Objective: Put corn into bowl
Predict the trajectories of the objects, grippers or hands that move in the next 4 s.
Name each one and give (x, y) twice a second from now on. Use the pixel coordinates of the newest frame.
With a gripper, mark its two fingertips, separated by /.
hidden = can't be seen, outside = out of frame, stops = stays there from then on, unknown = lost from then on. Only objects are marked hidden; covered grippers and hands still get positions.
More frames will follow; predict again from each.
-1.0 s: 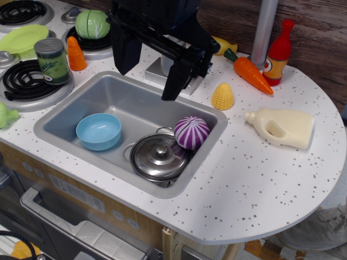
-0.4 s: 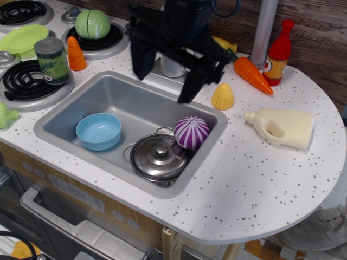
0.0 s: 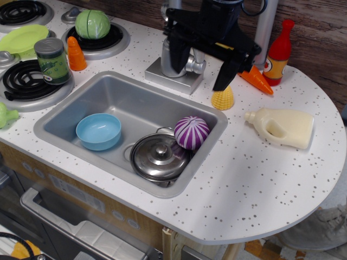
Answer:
yellow toy corn: (223, 96) (223, 96) (223, 96) (222, 96) (220, 97) (197, 83) (138, 87) (115, 108) (92, 129)
black robot gripper: (178, 72)/(218, 90) (200, 73)/(235, 86) (208, 81)/(239, 94) (210, 91)/(235, 102) (209, 97)/(230, 107) (185, 84)/(208, 96) (128, 86)/(150, 99) (104, 92)/(127, 106) (80, 98)/(105, 114)

